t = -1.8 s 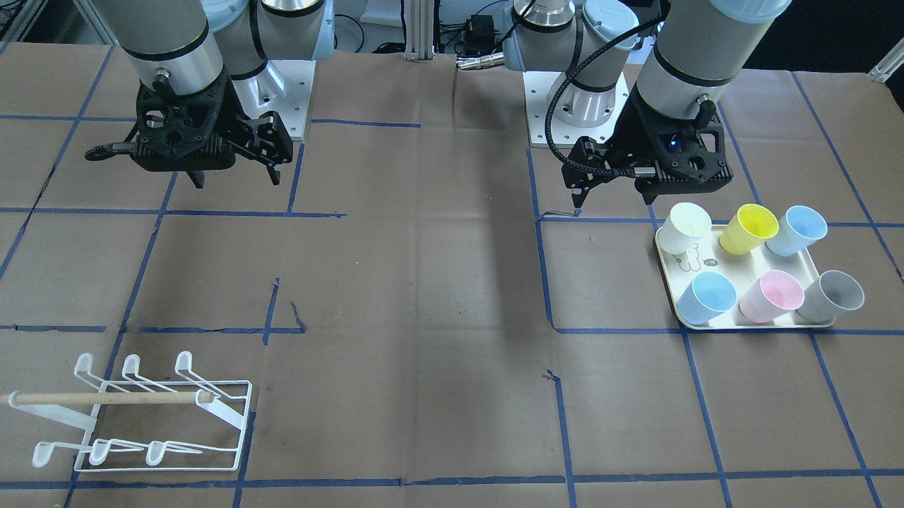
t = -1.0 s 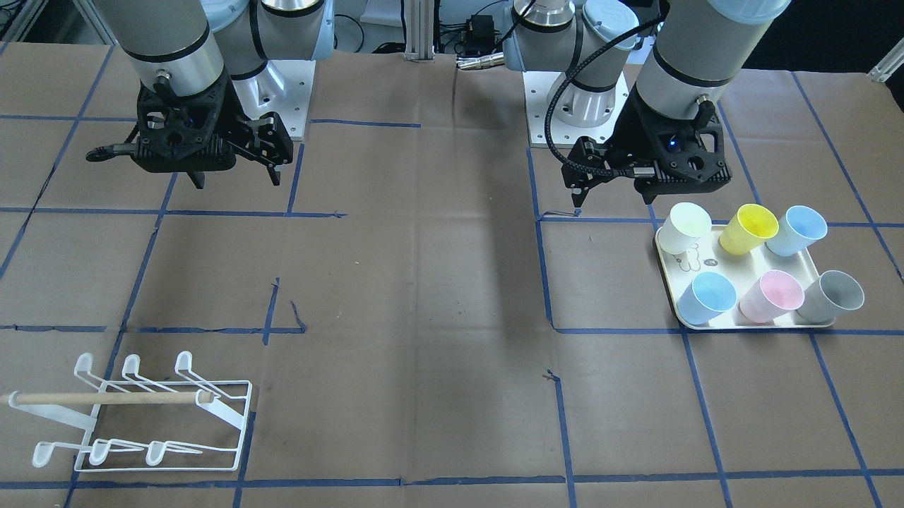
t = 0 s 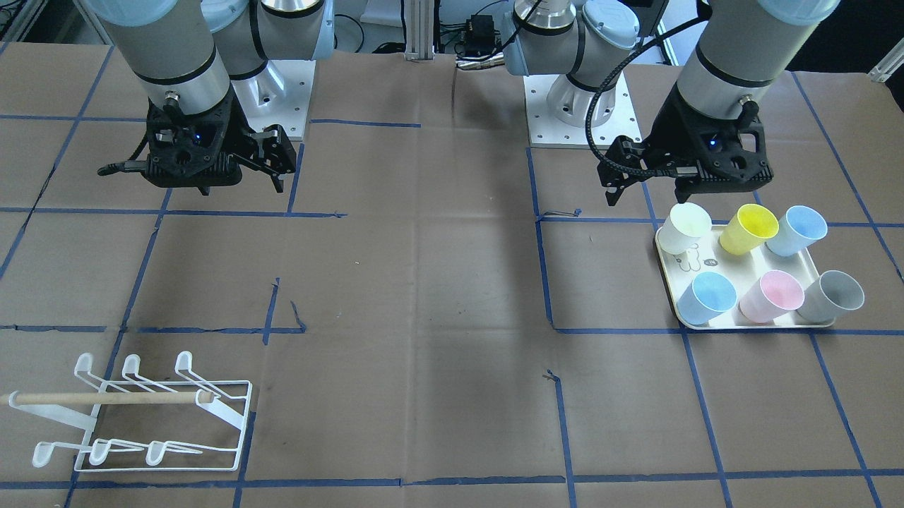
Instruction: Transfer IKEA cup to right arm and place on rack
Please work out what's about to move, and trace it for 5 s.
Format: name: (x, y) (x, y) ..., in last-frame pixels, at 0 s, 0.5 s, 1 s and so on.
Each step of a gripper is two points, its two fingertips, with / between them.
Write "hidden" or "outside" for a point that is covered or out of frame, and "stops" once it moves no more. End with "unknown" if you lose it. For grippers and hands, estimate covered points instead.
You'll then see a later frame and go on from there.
light blue cup: (706, 298) (706, 298) (706, 298) (706, 298) (706, 298) (706, 298) (708, 298) (710, 298) (712, 298) (728, 303) (745, 309)
robot's left gripper: (674, 198)/(611, 201) (723, 203)/(664, 203) (757, 217)/(699, 215) (744, 258)/(690, 257) (725, 269)/(675, 269) (715, 280)/(668, 281) (709, 281)/(664, 282) (699, 286)/(684, 286) (709, 290)/(708, 290) (760, 284)/(759, 284) (736, 288)/(734, 288)
robot's right gripper: (278, 186)/(212, 189) (278, 186)/(212, 189) (278, 187)/(211, 189) (278, 187)/(211, 189) (278, 187)/(212, 190) (278, 188)/(212, 190) (279, 188)/(212, 190) (279, 188)/(213, 190) (279, 188)/(213, 190) (288, 202)/(222, 207) (327, 234)/(263, 248)

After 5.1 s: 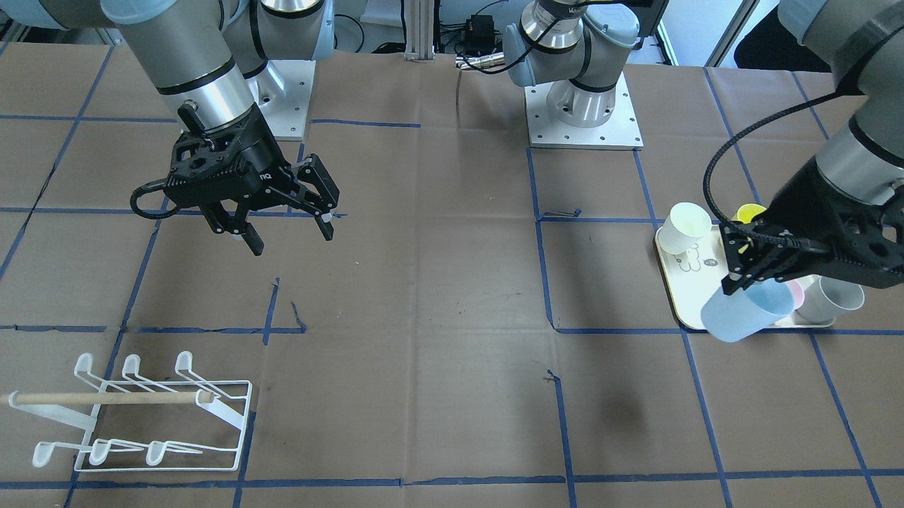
light blue cup: (747, 310) (647, 310) (546, 310) (488, 294) (455, 267) (423, 239) (420, 235) stops
robot's left gripper: (717, 289)/(716, 289) (600, 276)/(599, 275) (526, 276)/(525, 274) (481, 256)/(479, 254) (438, 222)/(437, 220) (424, 205)/(423, 204) (419, 200)/(418, 198) stops
robot's right gripper: (332, 237)/(270, 251) (362, 233)/(313, 252) (353, 211)/(334, 229) (340, 180)/(347, 202) (339, 176)/(351, 196) (340, 176)/(353, 196) (352, 184)/(362, 202) (377, 218)/(382, 230) (388, 243)/(392, 253) (401, 251)/(402, 259) (407, 249)/(407, 257)

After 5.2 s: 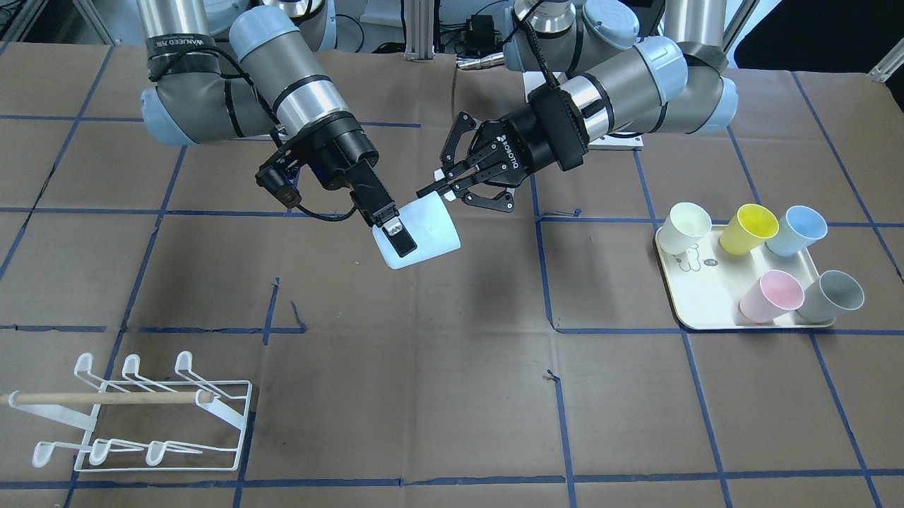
light blue cup: (418, 231) (419, 230) (399, 239) (358, 260) (317, 281) (240, 340) (174, 394) (150, 423) (132, 446) (137, 452) (143, 457)
robot's left gripper: (419, 200)/(418, 198) (419, 200)/(418, 198) (430, 216)/(411, 181) (462, 234)/(425, 171) (532, 258)/(492, 200) (606, 310)/(559, 280) (631, 294)/(574, 295) (651, 241)/(585, 242) (661, 215)/(594, 206) (726, 186)/(662, 182) (742, 170)/(687, 167)
robot's right gripper: (408, 251)/(408, 258) (413, 257)/(412, 262) (414, 256)/(414, 261) (406, 262)/(406, 267) (319, 308)/(320, 316) (217, 367)/(200, 378) (161, 421)/(115, 428) (138, 447)/(83, 452) (143, 480)/(90, 482) (149, 488)/(97, 490) (151, 486)/(98, 487)

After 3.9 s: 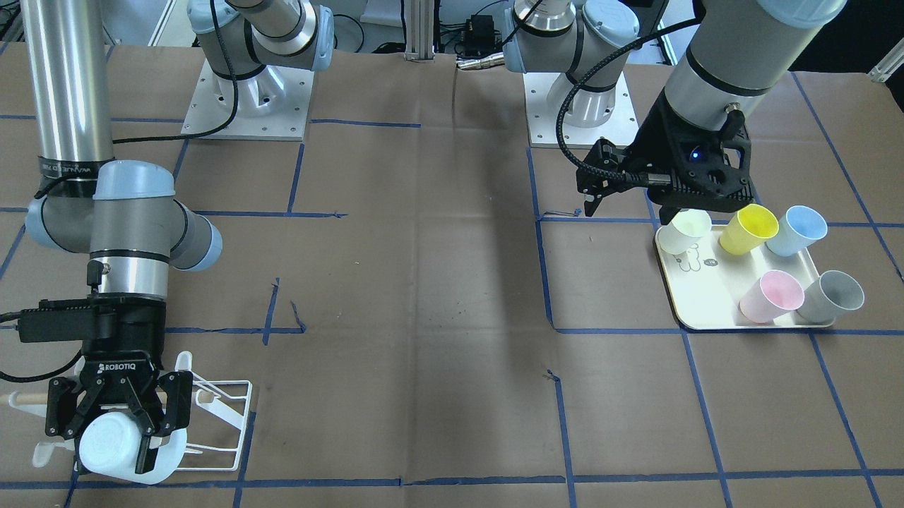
light blue cup: (131, 445) (136, 451) (141, 457) (152, 457) (163, 457) (165, 459) stops
white cup: (685, 229) (685, 229) (685, 229) (685, 229) (685, 229) (686, 229) (687, 230) (721, 230) (799, 229) (754, 272) (697, 310)
robot's left gripper: (658, 220)/(591, 213) (710, 194)/(645, 189) (742, 171)/(686, 167) (730, 181)/(680, 178) (702, 203)/(657, 202) (691, 218)/(648, 218) (683, 222)/(657, 221) (690, 226)/(688, 226) (773, 217)/(771, 217) (801, 258)/(800, 258) (690, 281)/(688, 279)
robot's right gripper: (142, 473)/(89, 476) (147, 487)/(95, 489) (153, 486)/(100, 488) (154, 479)/(80, 478) (147, 474)/(69, 473) (151, 424)/(62, 427) (186, 318)/(101, 331) (248, 260)/(192, 292) (292, 233)/(272, 268) (284, 204)/(292, 236) (284, 202)/(296, 232)

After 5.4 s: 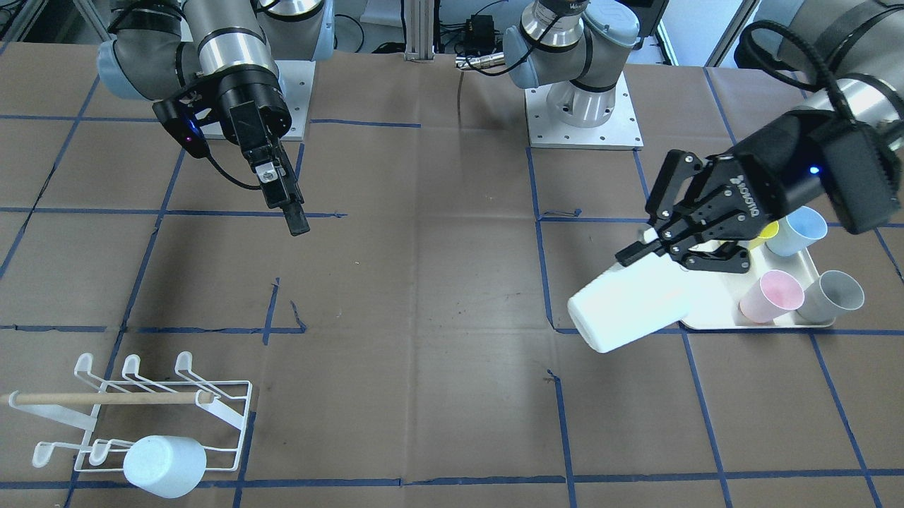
white cup: (630, 302) (566, 286) (503, 270) (459, 257) stops
robot's left gripper: (621, 267)/(620, 265) (520, 256)/(519, 254) (466, 235)/(465, 233) (454, 223)/(453, 221) (454, 221)/(453, 219) (454, 220)/(453, 219) (454, 220)/(453, 219) (454, 221)/(453, 219) (454, 220)/(453, 219) (454, 220)/(452, 218) (470, 240)/(445, 192)
robot's right gripper: (280, 207)/(301, 232) (284, 220)/(304, 240) (301, 233)/(319, 246) (348, 229)/(359, 238) (383, 236)/(391, 241) (411, 245)/(415, 248) (439, 254)/(438, 257) (447, 261)/(443, 262) (449, 264)/(446, 265) stops

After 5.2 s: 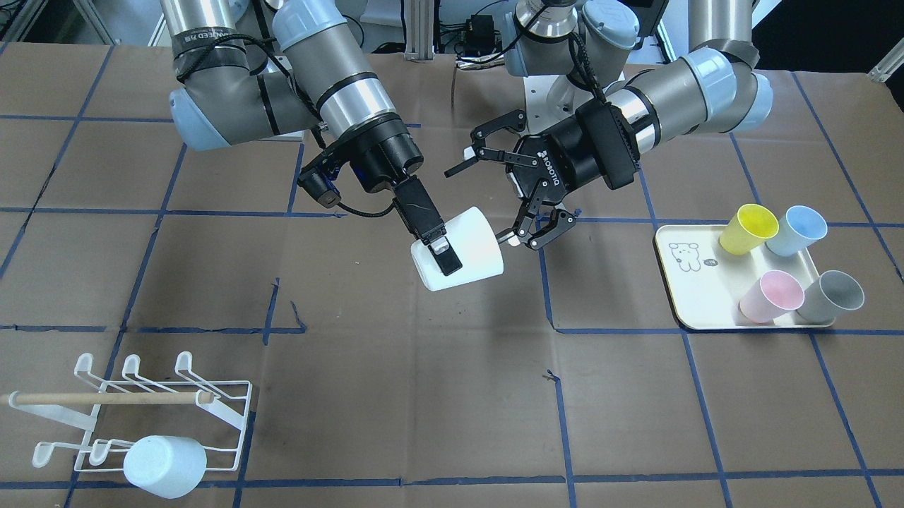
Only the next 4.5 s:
white cup: (458, 250) (371, 292) (284, 334) (153, 383) (35, 437) (7, 461) (10, 457) (15, 454) (31, 452) (47, 451)
robot's left gripper: (479, 243)/(447, 181) (550, 261)/(511, 197) (618, 301)/(573, 254) (633, 325)/(577, 310) (651, 247)/(588, 251) (677, 177)/(608, 180) (665, 184)/(599, 187) (660, 206)/(595, 209) stops
robot's right gripper: (453, 269)/(449, 269) (433, 283)/(429, 283) (315, 341)/(305, 345) (150, 401)/(124, 403) (24, 459)/outside outside outside (6, 475)/outside (22, 470)/outside (31, 468)/outside

